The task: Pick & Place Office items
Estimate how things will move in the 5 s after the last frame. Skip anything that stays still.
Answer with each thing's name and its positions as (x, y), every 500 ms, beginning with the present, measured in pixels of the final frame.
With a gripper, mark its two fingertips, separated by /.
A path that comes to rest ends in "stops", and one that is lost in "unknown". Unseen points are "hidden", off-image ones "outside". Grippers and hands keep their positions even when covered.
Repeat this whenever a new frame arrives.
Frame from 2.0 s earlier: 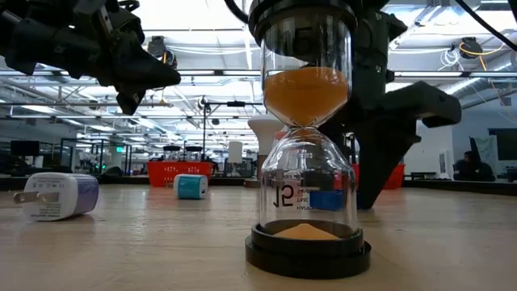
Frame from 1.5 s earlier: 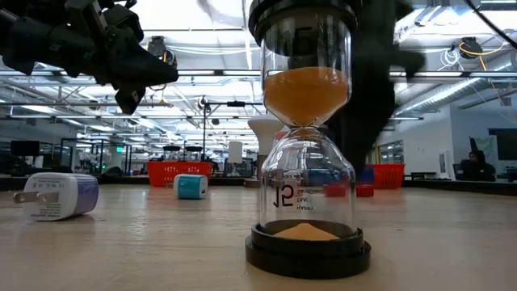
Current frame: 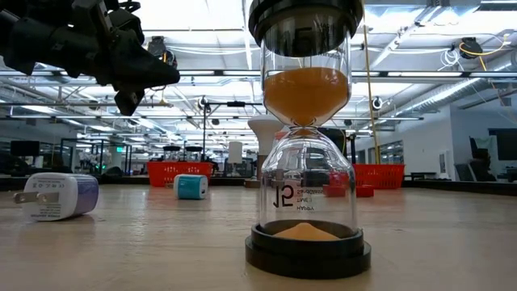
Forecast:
small pink hourglass: (286, 162) (286, 162) (286, 162) (286, 162) (286, 162) (286, 162) (286, 162) (280, 156) (270, 148) (259, 139) (223, 153)
robot's left gripper: (179, 76)/(178, 73) (179, 76)/(178, 73) (179, 75)/(178, 73) (181, 78)/(180, 75) (186, 67)/(186, 64) (192, 69)/(193, 66) (202, 68)/(203, 66) (203, 66)/(203, 65) (195, 59)/(196, 59) (170, 51)/(170, 50) (156, 53)/(156, 53)
robot's right gripper: outside outside outside outside (429, 74)/(429, 75) (369, 110)/(369, 110) (356, 117)/(356, 117) (321, 122)/(325, 135) (284, 137)/(290, 151) (250, 113)/(255, 122) (183, 127)/(191, 135)

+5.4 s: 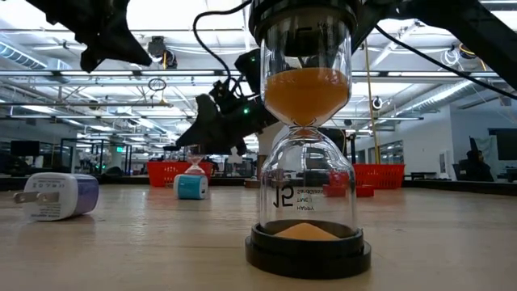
small pink hourglass: (195, 163) (195, 163) (195, 163) (195, 163) (195, 163) (193, 161) (183, 148) (177, 141) (179, 151) (181, 160) (183, 164)
robot's left gripper: (153, 62)/(153, 62) (159, 85)/(159, 85) (188, 121)/(204, 109) (186, 138)/(213, 128) (186, 143)/(216, 135) (189, 153)/(207, 150) (174, 123)/(187, 119) (173, 129)/(186, 126) (174, 145)/(187, 144) (177, 153)/(192, 152) (168, 139)/(188, 136)
robot's right gripper: (181, 141)/(192, 150) (216, 68)/(226, 84) (301, 78)/(302, 78) (319, 76)/(319, 76) stops

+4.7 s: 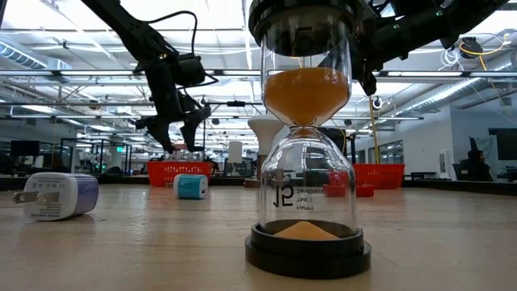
teal USB charger: (191, 187) (191, 187) (191, 187) (191, 187) (191, 187) (191, 187) (194, 178) (209, 135) (209, 162) (210, 176) (205, 179)
robot's left gripper: (174, 154)/(193, 152) (170, 117)/(184, 113) (162, 117)/(162, 114) (161, 146)/(158, 139) (171, 181)/(159, 177) (178, 189)/(170, 190) (176, 189)/(172, 190) (192, 138)/(190, 137) (187, 148)/(186, 148) (190, 160)/(190, 160) (185, 159)/(185, 159)
robot's right gripper: (318, 74)/(318, 74) (318, 74)/(318, 74) (316, 78)/(316, 78) (300, 79)/(300, 79) (301, 77)/(301, 77) (301, 77)/(301, 77) (301, 77)/(301, 77) (302, 69)/(302, 69) (339, 62)/(339, 62) (344, 55)/(344, 55) (343, 53)/(343, 53)

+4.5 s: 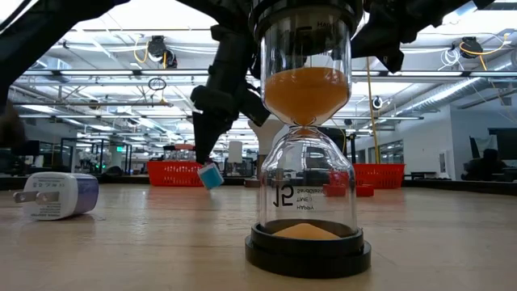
teal USB charger: (210, 176) (205, 179) (201, 182) (199, 183) (199, 183) (203, 180) (211, 175) (256, 151) (308, 172) (312, 182) (313, 184)
robot's left gripper: (190, 160)/(190, 160) (185, 159)/(185, 159) (188, 157)/(185, 158) (204, 109)/(208, 104) (193, 141)/(205, 131) (193, 170)/(207, 168) (205, 177)/(212, 175) (254, 144)/(261, 141) (311, 169)/(319, 167) (308, 183)/(321, 180) (266, 139)/(274, 133)
robot's right gripper: (344, 55)/(344, 55) (343, 53)/(343, 53) (342, 52)/(342, 52) (342, 51)/(342, 51) (341, 51)/(341, 51) (337, 44)/(337, 44) (337, 44)/(337, 44) (337, 44)/(337, 44) (337, 45)/(337, 45) (337, 45)/(337, 45) (335, 67)/(335, 67)

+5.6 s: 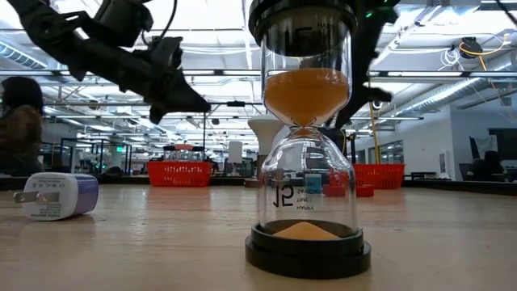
teal USB charger: (313, 184) (313, 184) (327, 172) (341, 161) (353, 158) (360, 168) (366, 175) hidden hidden hidden hidden
robot's left gripper: (212, 108)/(212, 107) (207, 112)/(207, 112) (207, 112)/(207, 112) (207, 113)/(207, 113) (207, 113)/(207, 112) (207, 113)/(207, 113) (207, 113)/(207, 113) (200, 127)/(200, 127) (190, 129)/(190, 129) stops
robot's right gripper: (333, 125)/(340, 127) (310, 156)/(330, 161) (313, 178)/(330, 180) (322, 162)/(332, 164) (353, 154)/(363, 156) (358, 161)/(368, 162) (356, 167)/(369, 169) (357, 149)/(367, 151) (364, 109)/(366, 111) (356, 153)/(356, 155) (356, 196)/(353, 196)

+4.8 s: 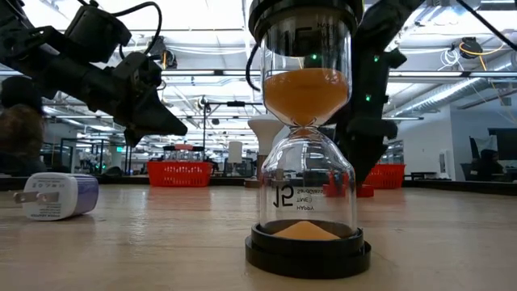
red block: (348, 191) (355, 183) (498, 82) hidden hidden hidden hidden hidden hidden hidden hidden
large black hourglass with orange sand: (307, 131) (307, 131) (307, 131) (307, 131) (307, 131) (307, 131) (307, 131) (307, 131) (307, 131) (308, 132) (296, 134)
robot's left gripper: (187, 131)/(187, 130) (187, 131)/(187, 130) (187, 131)/(187, 130) (187, 131)/(187, 130) (187, 131)/(187, 130) (187, 131)/(187, 130) (184, 129)/(184, 128) (177, 100)/(177, 99) (166, 110)/(165, 109) (162, 111)/(161, 110) (156, 117)/(155, 116)
robot's right gripper: (357, 186)/(351, 184) (357, 183)/(358, 185) (475, 82)/(479, 94) outside outside outside outside outside outside/(338, 56) (364, 2)/(325, 89) (322, 14)/(296, 78)

